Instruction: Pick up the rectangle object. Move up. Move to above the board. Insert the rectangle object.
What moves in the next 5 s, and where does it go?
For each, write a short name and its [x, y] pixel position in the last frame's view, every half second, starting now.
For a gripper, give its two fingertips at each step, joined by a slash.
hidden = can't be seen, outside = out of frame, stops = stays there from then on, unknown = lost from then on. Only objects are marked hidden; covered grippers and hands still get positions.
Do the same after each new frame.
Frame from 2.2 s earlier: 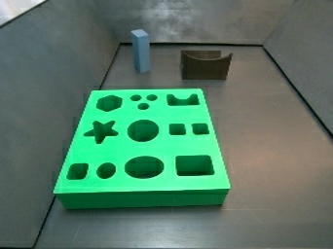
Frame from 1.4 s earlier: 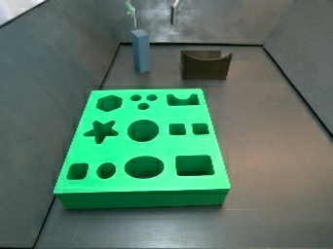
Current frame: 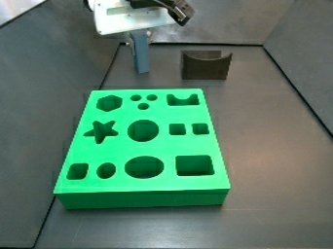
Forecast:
blue rectangular block: [140, 51] [140, 49] [140, 46] [142, 33] [148, 12] hidden hidden hidden hidden hidden hidden
gripper: [148, 52]/[135, 55] [148, 53]/[135, 55] [148, 50]/[135, 52] [147, 33]/[134, 36] [157, 11]/[142, 14] outside outside outside outside outside outside

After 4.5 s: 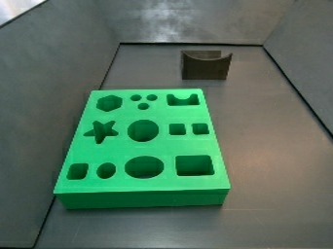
blue rectangular block: hidden hidden hidden [152, 0] [153, 0] [151, 14] [151, 46] [170, 83] [172, 115] [189, 134] [198, 142]
gripper: outside outside outside outside [159, 2]/outside [154, 20]/[155, 12] [154, 55]/[155, 44] [173, 94]/[171, 79] [172, 133]/[170, 116] [192, 147]/[187, 129] [207, 155]/[199, 136]

